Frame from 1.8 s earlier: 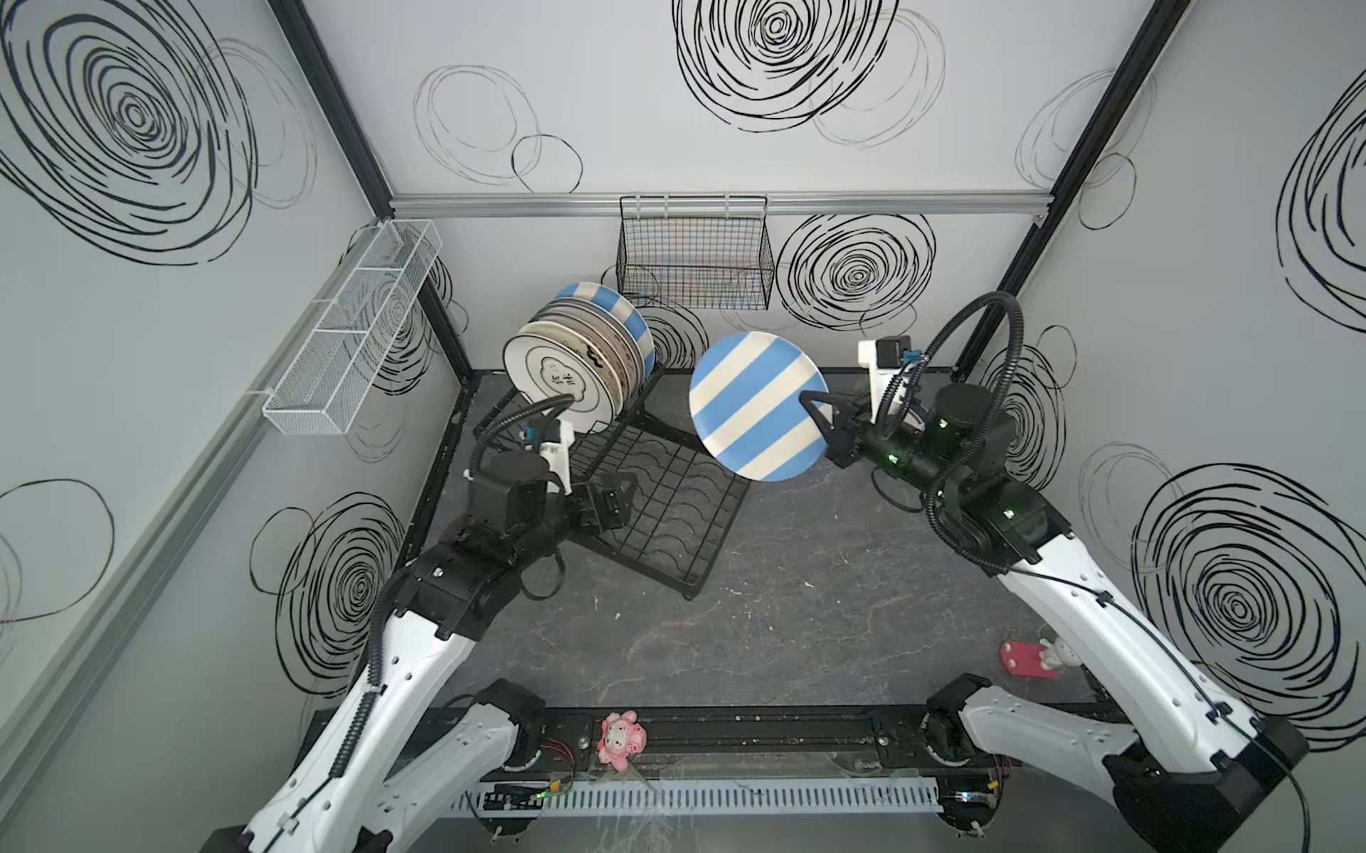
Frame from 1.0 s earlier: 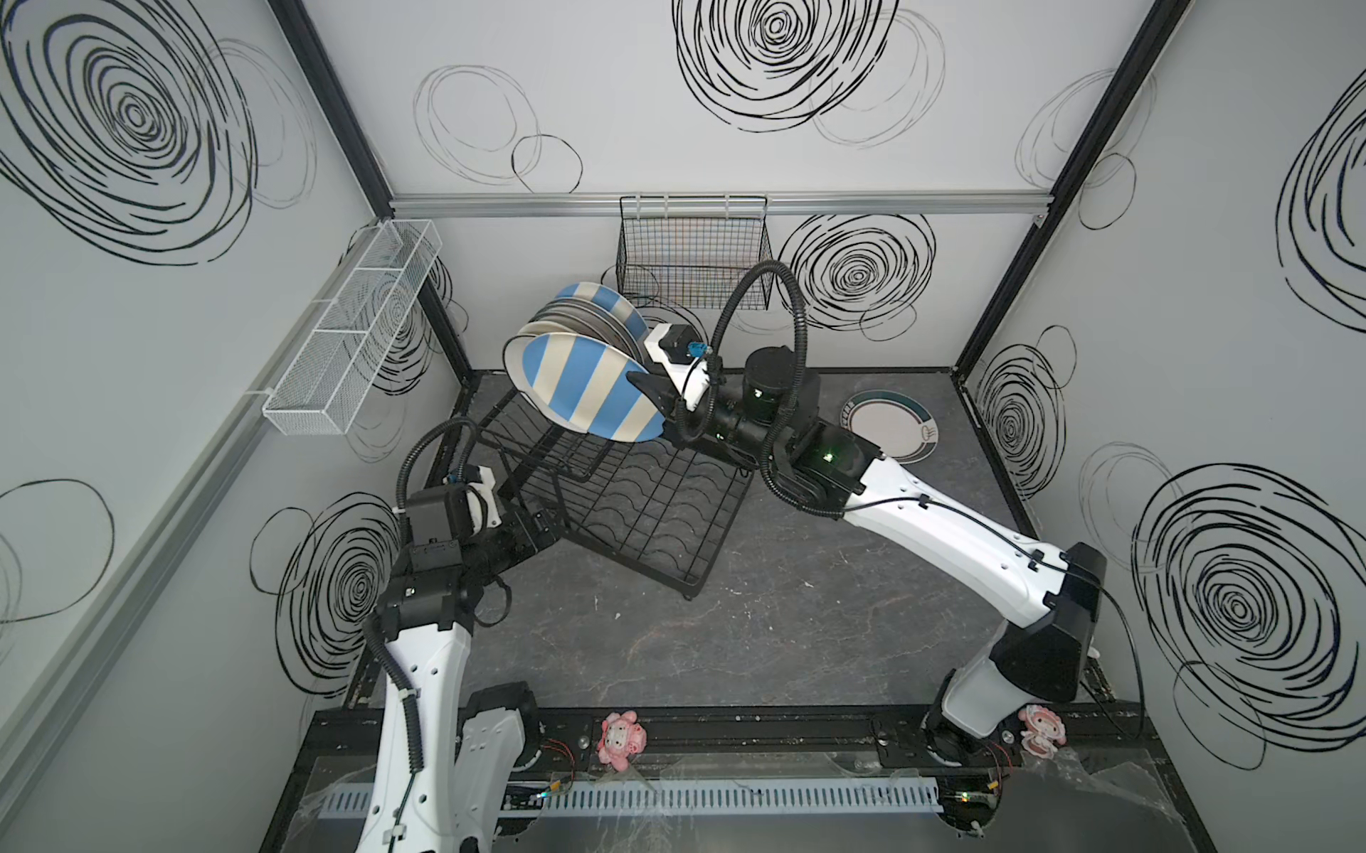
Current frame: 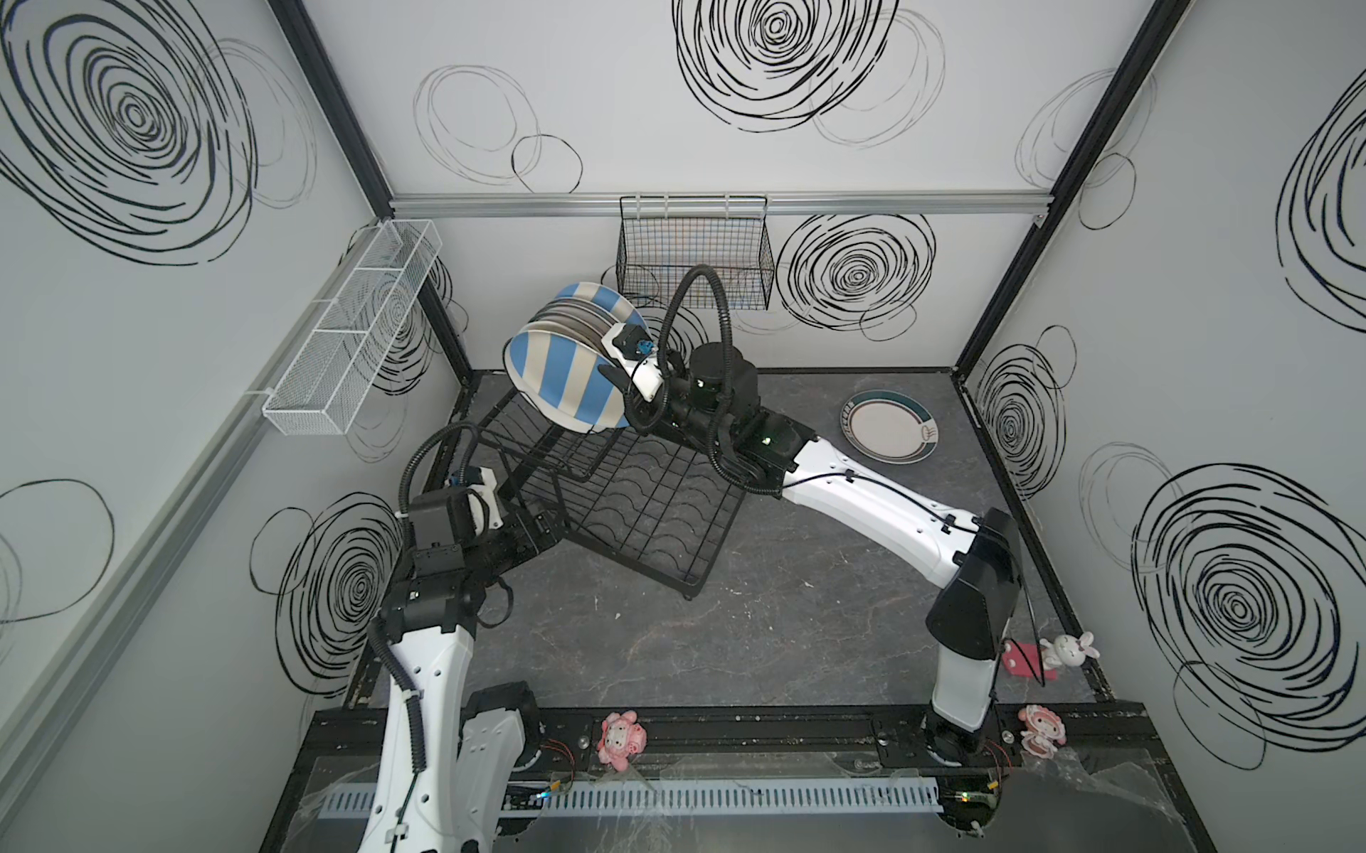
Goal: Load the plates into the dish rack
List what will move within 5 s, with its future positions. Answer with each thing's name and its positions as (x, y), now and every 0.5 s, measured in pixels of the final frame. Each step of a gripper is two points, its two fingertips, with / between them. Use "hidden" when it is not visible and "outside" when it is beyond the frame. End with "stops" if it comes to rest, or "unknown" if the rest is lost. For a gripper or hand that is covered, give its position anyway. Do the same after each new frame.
blue and cream striped plate: (574, 382) (564, 385) stops
robot's left gripper: (515, 534)/(561, 510) (515, 534)/(561, 510) (515, 534)/(561, 510) (517, 534)/(563, 511) (517, 534)/(563, 511) (513, 522)/(560, 500) (566, 515)/(615, 507) (644, 526)/(693, 534) (658, 519)/(706, 528) stops
robot's right gripper: (602, 365)/(604, 363) (596, 365)/(598, 363) (582, 373)/(584, 370) (573, 375)/(576, 371) (553, 384)/(577, 358) (598, 364)/(640, 326) (802, 394)/(849, 387) (869, 423)/(911, 433) (851, 416)/(887, 428) (845, 428)/(880, 440) (842, 436)/(877, 447)

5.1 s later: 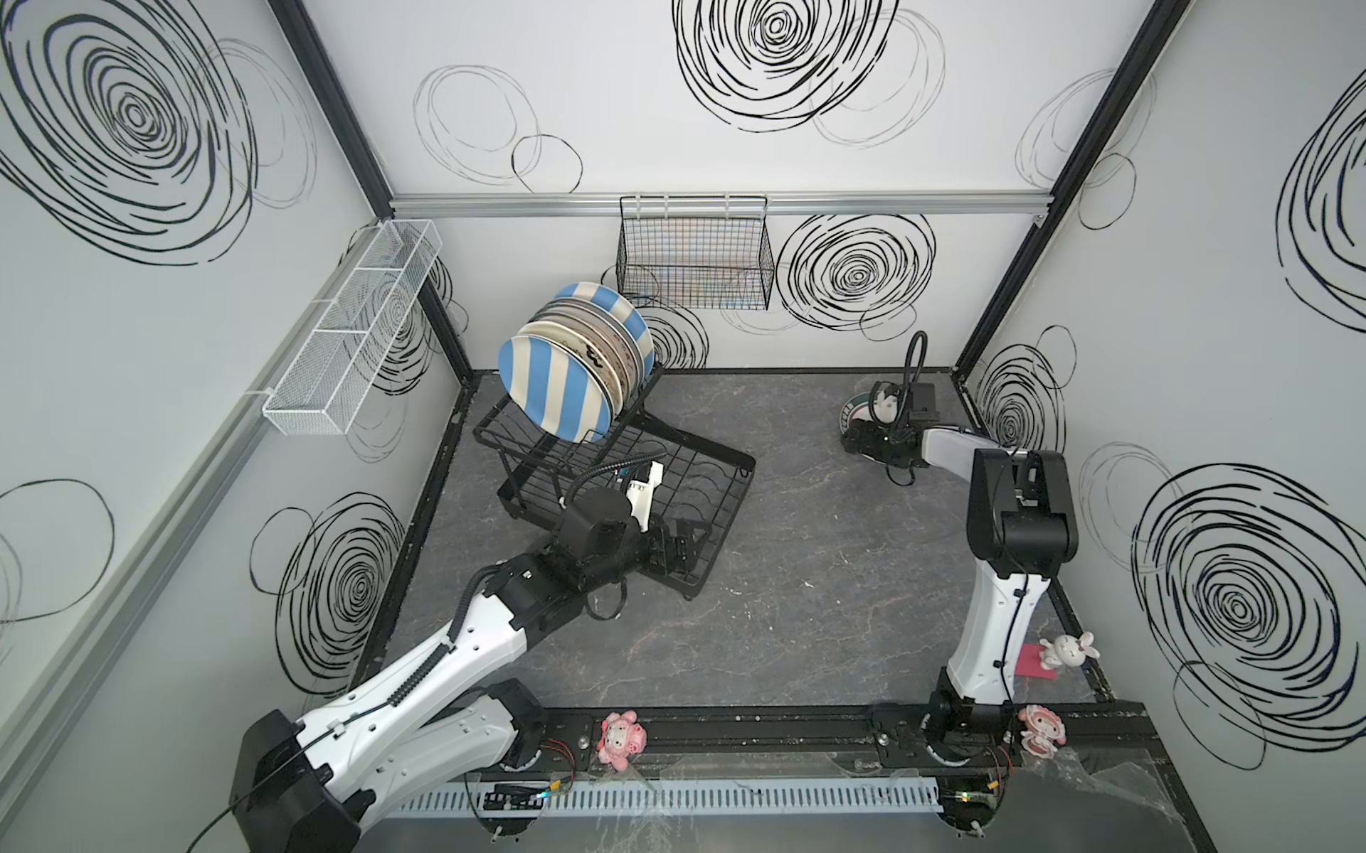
white plate with teal rim: (886, 429) (863, 470) (838, 519) (834, 533) (834, 533) (834, 533) (834, 533) (830, 531) (850, 488) (777, 422) (673, 398)
robot's left gripper: (662, 519)/(709, 527) (663, 519)/(710, 527) (665, 522)/(713, 531) (699, 539)/(746, 551) (734, 537)/(782, 549) (735, 539)/(782, 552) (734, 536)/(782, 550) (719, 521)/(767, 536) (625, 496)/(676, 495) (566, 544)/(616, 529) (536, 547)/(576, 518)
robot's right gripper: (842, 440)/(876, 451) (820, 480)/(857, 488) (789, 553)/(825, 554) (846, 530)/(883, 546) (864, 552)/(896, 577) (873, 548)/(894, 567) (869, 547)/(880, 556) (874, 546)/(877, 549) (895, 510)/(897, 511) (840, 417)/(843, 416) (717, 386)/(721, 384)

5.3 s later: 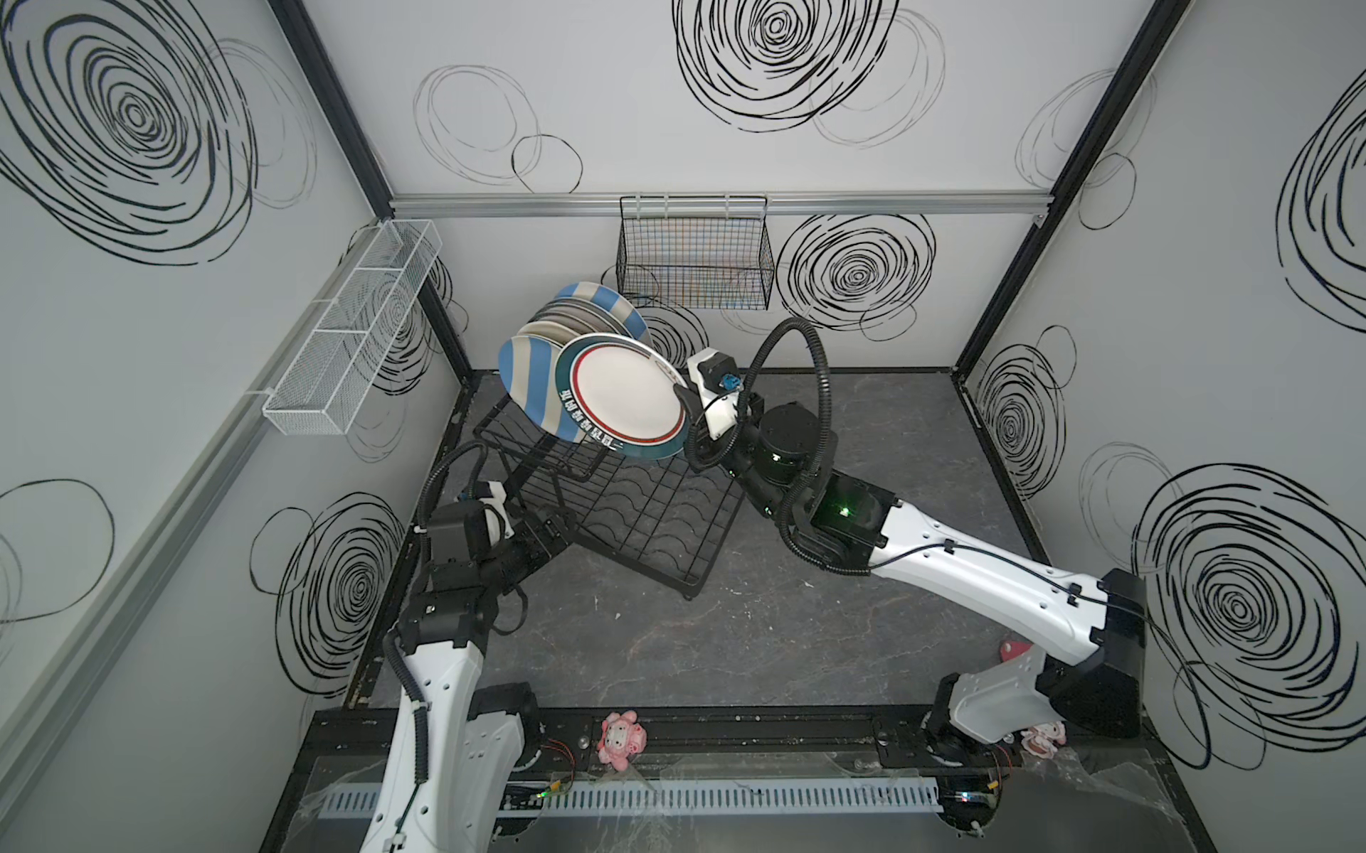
white plate with teal rim: (625, 397) (598, 392) (570, 388) (550, 393) (531, 398) stops
robot's right gripper: (679, 384)/(683, 382) (636, 375)/(640, 372) (616, 376)/(619, 374) (601, 373)/(604, 371) (575, 386)/(578, 383) (566, 383)/(571, 378) (561, 395)/(590, 371) (639, 388)/(688, 354) (748, 478)/(788, 459) (725, 463)/(757, 441) (723, 467)/(741, 452)

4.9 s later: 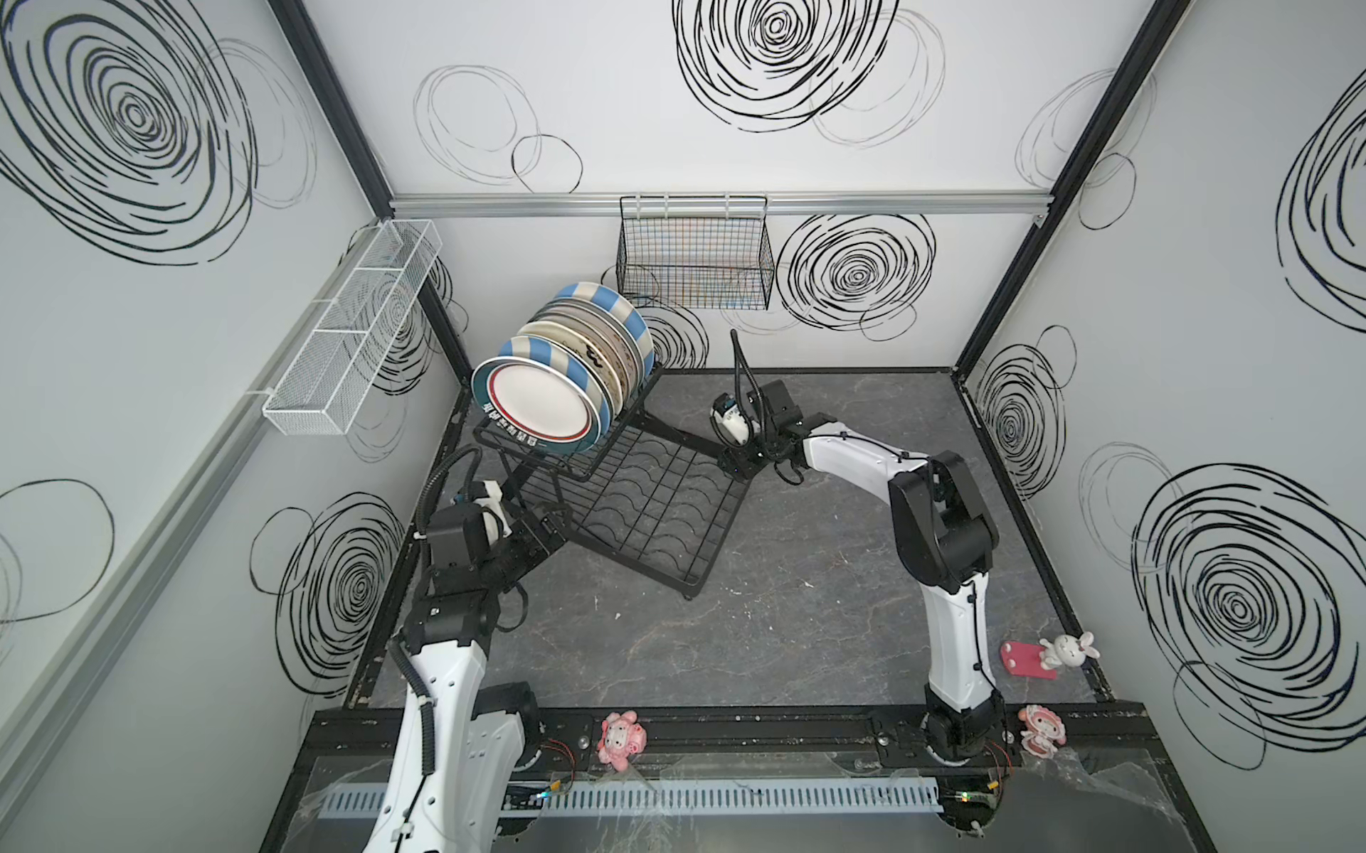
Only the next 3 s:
blue and cream striped plate: (555, 390) (555, 390) (600, 384) (646, 378) (664, 375) stops
white plate with teal rim: (536, 405) (536, 405) (583, 396) (630, 387) (649, 384) stops
black wire dish rack: (619, 484) (619, 486) (660, 487) (701, 488) (717, 488) stops
robot's left gripper: (533, 538)/(570, 509) (534, 538)/(570, 509) (533, 538)/(570, 509) (518, 533)/(560, 503) (484, 516)/(533, 487) (495, 510)/(549, 497) (534, 485)/(586, 485)
robot's right gripper: (720, 465)/(741, 447) (738, 461)/(743, 457) (768, 485)/(771, 482) (827, 498)/(841, 495) (871, 459)/(923, 464) (904, 496)/(959, 511) (899, 486)/(953, 498)

